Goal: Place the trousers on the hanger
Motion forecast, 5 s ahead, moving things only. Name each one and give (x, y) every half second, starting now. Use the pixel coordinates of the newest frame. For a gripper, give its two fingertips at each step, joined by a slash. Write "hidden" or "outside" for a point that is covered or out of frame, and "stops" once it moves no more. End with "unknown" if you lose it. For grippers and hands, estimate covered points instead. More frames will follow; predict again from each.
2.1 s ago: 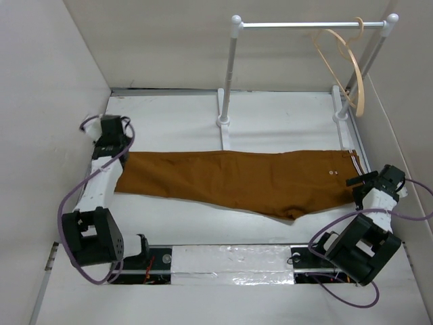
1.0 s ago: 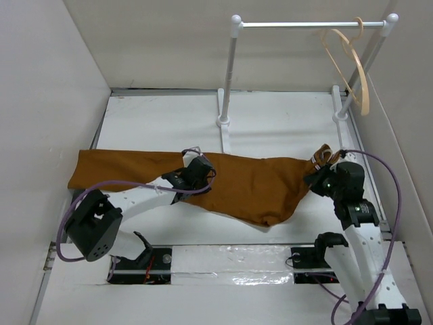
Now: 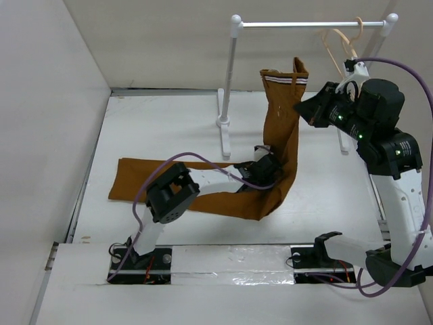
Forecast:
brown trousers: (233, 173) (233, 173) (206, 181) (198, 186) (198, 161) (189, 180) (189, 180) (189, 180) (192, 178) stops
robot's left gripper: (271, 186)/(272, 186) (233, 165)/(237, 164) (131, 122)/(133, 120) (122, 122)/(126, 119) (123, 113)/(127, 110) (115, 121)/(120, 117) (170, 174)/(175, 171) (173, 188)/(178, 185) (166, 191)/(171, 187) (185, 147)/(187, 146) (235, 153)/(239, 153)
robot's right gripper: (295, 104)/(295, 104) (278, 111)/(278, 111) (187, 139)/(187, 139) (156, 168)/(156, 168) (143, 125)/(143, 125) (142, 201)/(157, 192) (228, 191)/(231, 190) (249, 211)/(261, 211) (260, 200)/(260, 200) (269, 153)/(269, 153) (357, 45)/(380, 54)

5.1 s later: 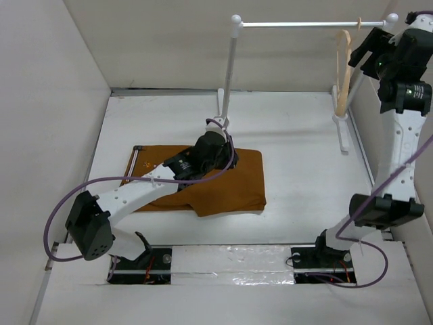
beige clothes hanger: (344, 65) (346, 65) (345, 65) (328, 89) (304, 126) (292, 151) (292, 153) (289, 158) (272, 171) (266, 184) (263, 180)
robot's left gripper: (232, 157)/(238, 157) (230, 162)/(236, 162) (230, 161)/(236, 162) (239, 138)/(251, 139) (265, 110)/(280, 112) (282, 130)/(296, 132) (286, 128)/(298, 130) (289, 130)/(292, 130) (269, 147)/(272, 147) (256, 168)/(258, 167) (253, 165)/(255, 164)
robot's right gripper: (355, 52)/(377, 61) (343, 79)/(359, 86) (340, 82)/(344, 83) (342, 88)/(346, 89) (298, 155)/(301, 155) (294, 165)/(297, 165) (293, 166)/(297, 166) (289, 168)/(294, 168) (290, 175)/(291, 175) (273, 181)/(273, 181) (261, 185)/(266, 186)

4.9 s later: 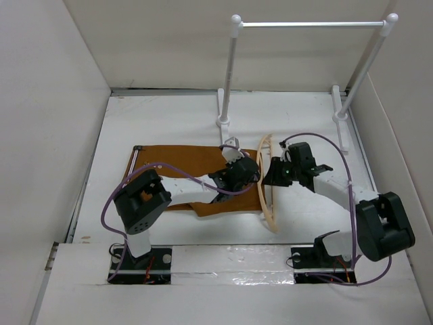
brown trousers: (195, 179) (191, 178) (203, 178) (228, 179) (237, 179) (235, 181) (247, 171) (245, 169) (242, 169) (242, 168) (260, 154)
beige clothes hanger: (264, 181) (260, 177) (252, 179) (238, 182) (231, 186) (233, 186) (248, 168) (248, 166) (246, 165) (250, 160) (275, 132)
robot's left gripper: (253, 166)/(255, 165) (248, 163)/(250, 162) (240, 162)/(242, 161) (222, 169)/(224, 168) (225, 169)/(227, 169) (230, 166)/(233, 166) (242, 147)/(245, 146) (243, 144)/(246, 144) (242, 143)/(245, 143) (247, 126)/(263, 124) (239, 79)/(261, 75)
robot's right gripper: (262, 182)/(267, 183) (253, 186)/(258, 186) (269, 176)/(269, 176) (301, 171)/(301, 171) (302, 172)/(302, 172) (294, 173)/(304, 178) (260, 180)/(261, 180) (245, 178)/(255, 175) (234, 185)/(237, 185) (240, 171)/(241, 171) (266, 133)/(266, 133)

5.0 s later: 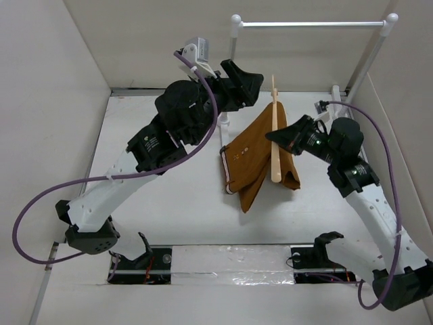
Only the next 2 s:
brown trousers: (260, 154) (306, 112) (292, 103) (302, 100) (301, 94)
beige clothes hanger: (275, 132) (309, 80) (309, 70) (317, 70) (318, 67)
robot's left gripper: (239, 79)/(261, 76) (226, 134)/(242, 135) (223, 142)/(238, 143) (221, 139)/(236, 140) (217, 127)/(235, 126)
robot's right gripper: (266, 133)/(267, 133) (298, 80)/(299, 80) (302, 67)/(302, 68) (314, 65)/(315, 73) (323, 75)/(333, 84)

